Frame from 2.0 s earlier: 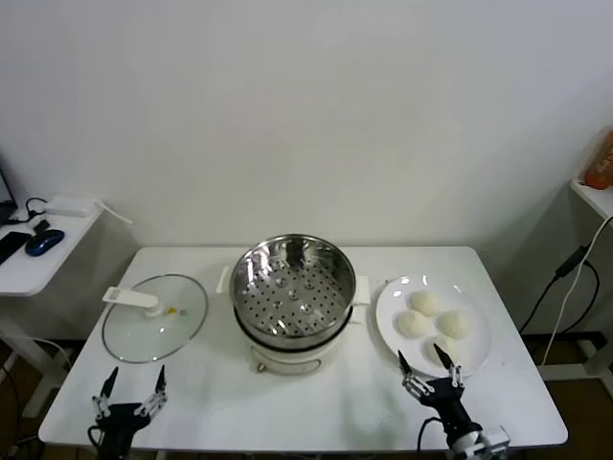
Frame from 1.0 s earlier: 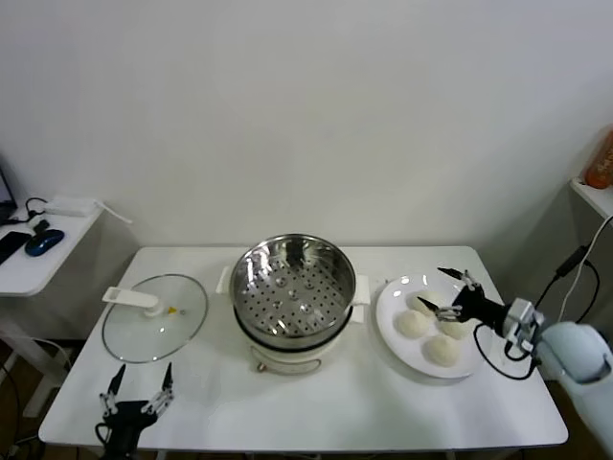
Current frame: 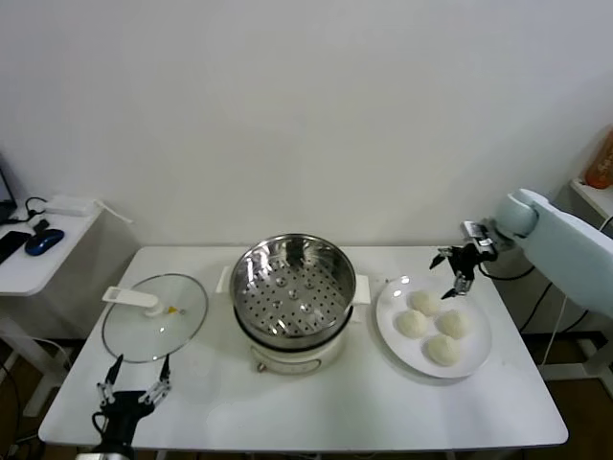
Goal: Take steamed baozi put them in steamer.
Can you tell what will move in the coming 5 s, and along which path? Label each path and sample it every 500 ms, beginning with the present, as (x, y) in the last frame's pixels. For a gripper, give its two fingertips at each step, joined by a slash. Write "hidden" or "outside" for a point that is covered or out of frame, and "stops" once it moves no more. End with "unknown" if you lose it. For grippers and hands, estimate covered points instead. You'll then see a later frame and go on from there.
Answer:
white baozi: (425, 303) (425, 303) (425, 303) (425, 303) (424, 302) (425, 282) (396, 238) (340, 224) (312, 241) (291, 256) (292, 265)
robot's left gripper: (121, 352)/(166, 351) (118, 348)/(164, 346) (117, 347)/(162, 345) (116, 347)/(162, 346) (115, 351)/(161, 349) (112, 350)/(159, 348) (116, 345)/(162, 344) (118, 338)/(164, 338) stops
robot's right gripper: (433, 269)/(444, 298) (433, 278)/(445, 306) (425, 286)/(436, 314) (421, 288)/(431, 316) (421, 290)/(429, 313) (418, 266)/(429, 289) (379, 225)/(400, 246) (319, 222)/(348, 235) (279, 242)/(309, 247) (278, 258)/(306, 259) (280, 266)/(308, 267)

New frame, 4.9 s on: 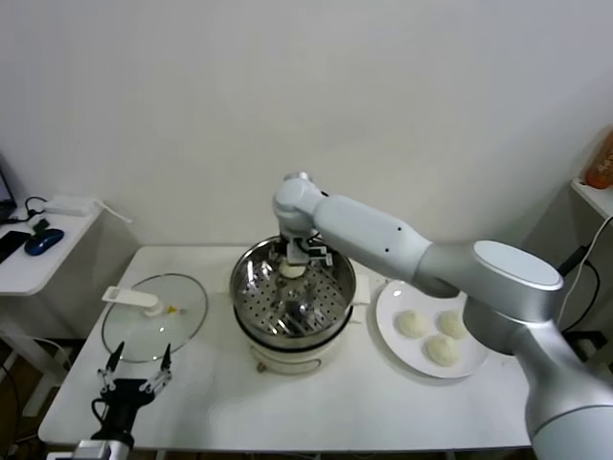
white baozi: (412, 324) (412, 324) (412, 324) (412, 324) (412, 324) (412, 324) (412, 324) (412, 324) (413, 323) (412, 312) (387, 272)
robot's left gripper: (122, 340)/(167, 341) (122, 341)/(168, 342) (121, 341)/(167, 342) (122, 336)/(168, 337) (122, 330)/(169, 331) (134, 323)/(179, 328) stops
robot's right gripper: (280, 265)/(308, 266) (276, 268)/(308, 269) (283, 254)/(318, 257) (350, 234)/(377, 260) (411, 262)/(423, 294) (417, 292)/(426, 322) (411, 305)/(418, 335) (410, 309)/(417, 336) (411, 309)/(417, 334) (411, 302)/(417, 326) (388, 259)/(394, 283)

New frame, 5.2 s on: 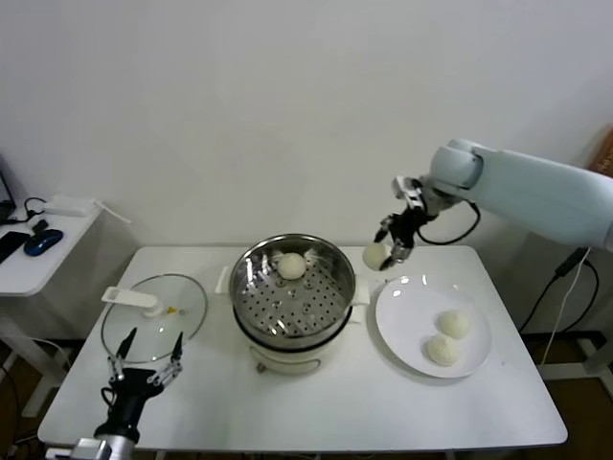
white baozi: (376, 256) (320, 254) (266, 271) (261, 283) (260, 294) stops
robot's right gripper: (374, 242)/(380, 267) (307, 233)/(314, 258) (263, 258)/(269, 282) (259, 275)/(265, 299) (257, 278)/(264, 304) (262, 269)/(272, 299) (325, 249)/(339, 280) (411, 276)/(432, 307) (444, 313)/(463, 345) (440, 330)/(457, 362) (434, 332)/(451, 363)

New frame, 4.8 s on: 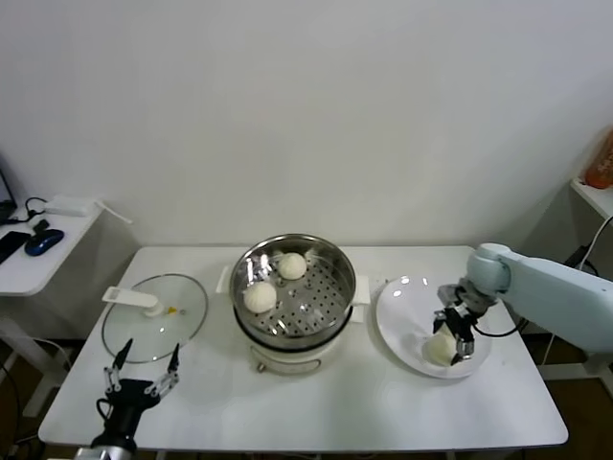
white baozi: (443, 350) (442, 350) (442, 344) (429, 311) (386, 269) (329, 270) (301, 297) (293, 313) (294, 315) stops
robot's right gripper: (436, 331)/(452, 363) (434, 334)/(450, 365) (436, 337)/(449, 362) (424, 308)/(443, 332) (377, 256)/(406, 270) (315, 264)/(347, 270) (283, 296)/(314, 297) (278, 317)/(309, 315) (280, 324)/(310, 321) (275, 324)/(314, 320) (282, 301)/(322, 302)

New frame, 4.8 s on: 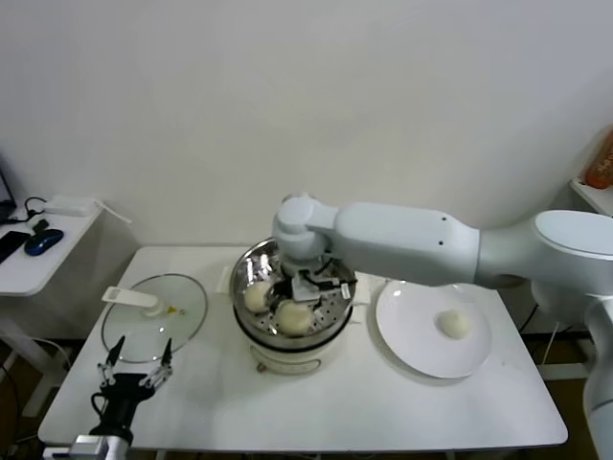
white baozi: (454, 324) (454, 324) (454, 324) (454, 324) (454, 324) (454, 324) (454, 323) (450, 313) (423, 280) (366, 246) (327, 249)
robot's left gripper: (122, 334)/(168, 335) (122, 330)/(168, 332) (131, 322)/(176, 325) (136, 322)/(181, 325) (136, 325)/(180, 328) (136, 329)/(181, 332) (137, 329)/(182, 332) (137, 329)/(181, 333) (138, 325)/(182, 328) (142, 325)/(186, 330) (145, 316)/(190, 321)
robot's right gripper: (276, 313)/(316, 311) (312, 267)/(350, 282) (394, 246)/(411, 279) (445, 281)/(454, 314) (459, 300)/(469, 331) (453, 304)/(466, 334) (451, 309)/(464, 338) (451, 309)/(461, 333) (432, 275)/(440, 300) (375, 230)/(383, 255) (323, 235)/(331, 261)

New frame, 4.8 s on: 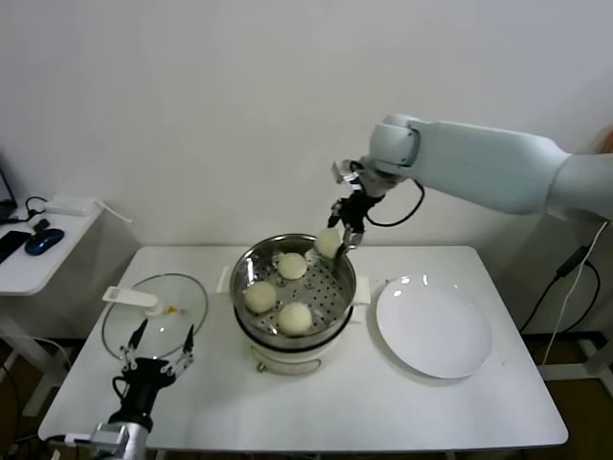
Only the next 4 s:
white baozi: (329, 242) (326, 258) (323, 273) (323, 285) (326, 292) stops
robot's left gripper: (145, 318)/(190, 324) (145, 316)/(190, 321) (147, 315)/(192, 321) (148, 314)/(193, 319) (149, 313)/(194, 318) (149, 312)/(194, 317) (144, 307)/(189, 311) stops
robot's right gripper: (338, 227)/(345, 253) (322, 252)/(328, 278) (326, 265)/(329, 290) (326, 270)/(329, 295) (329, 272)/(333, 301) (327, 264)/(331, 295) (334, 246)/(337, 279) (353, 217)/(343, 250) (374, 199)/(348, 225)

